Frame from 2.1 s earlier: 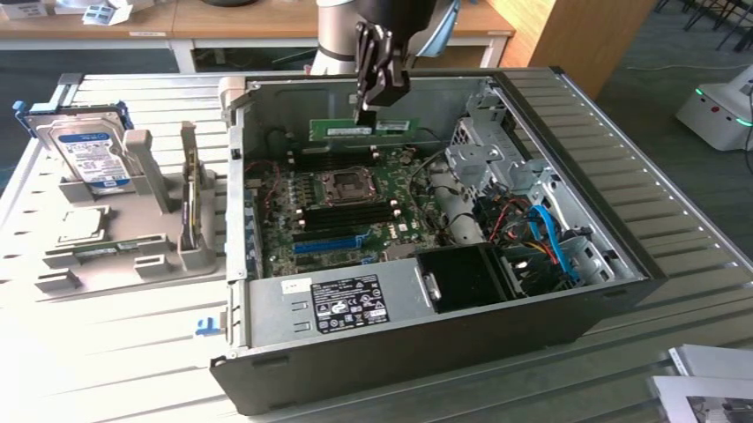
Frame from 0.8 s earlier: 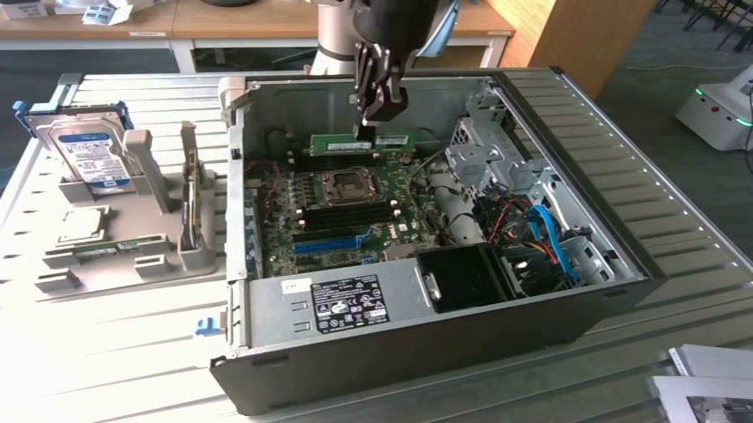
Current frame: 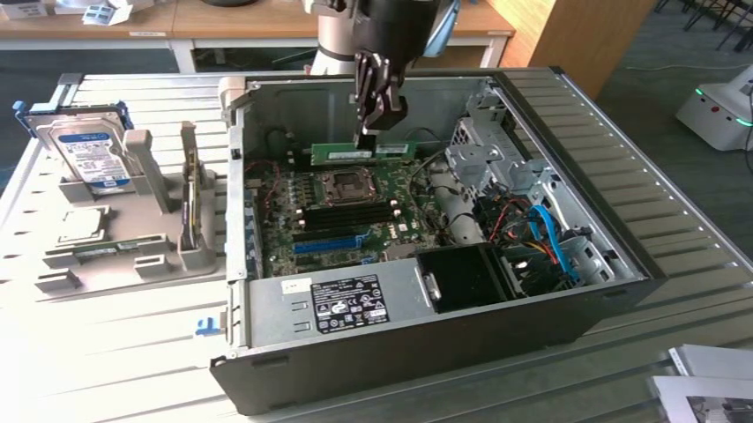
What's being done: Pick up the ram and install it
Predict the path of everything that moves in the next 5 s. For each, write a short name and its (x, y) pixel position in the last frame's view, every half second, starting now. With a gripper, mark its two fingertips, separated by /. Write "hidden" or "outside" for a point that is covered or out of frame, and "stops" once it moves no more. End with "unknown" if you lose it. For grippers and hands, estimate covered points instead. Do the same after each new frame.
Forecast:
green RAM stick: (364, 154) (364, 158) (364, 162) (364, 165) (364, 167) (365, 169) (365, 170) (365, 172) stops
black robot gripper: (366, 150)/(365, 147) (366, 155)/(365, 151) (367, 158)/(365, 155) (367, 161)/(366, 158) (367, 164)/(366, 160) (367, 165)/(366, 162) (367, 167)/(366, 163) (367, 168)/(366, 164) stops

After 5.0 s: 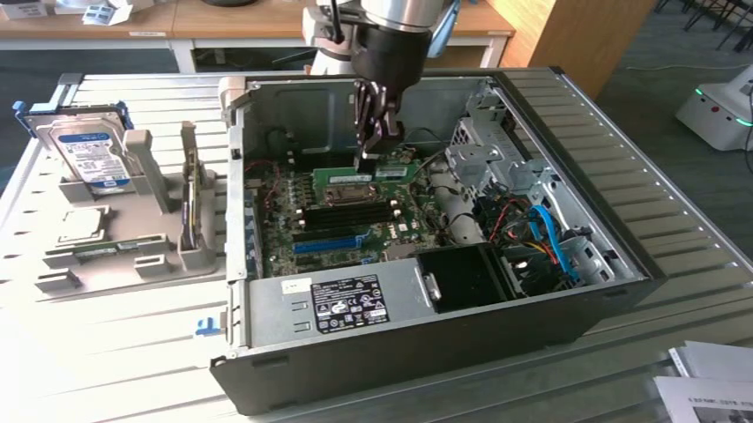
green RAM stick: (364, 176) (364, 178) (364, 179) (364, 181) (364, 183) (363, 185) (362, 188) (363, 190) stops
black robot gripper: (366, 173)/(365, 169) (366, 174)/(365, 171) (366, 176)/(365, 172) (366, 177)/(365, 174) (366, 179)/(365, 176) (365, 182)/(364, 178) (365, 184)/(364, 181) (365, 187)/(364, 183) stops

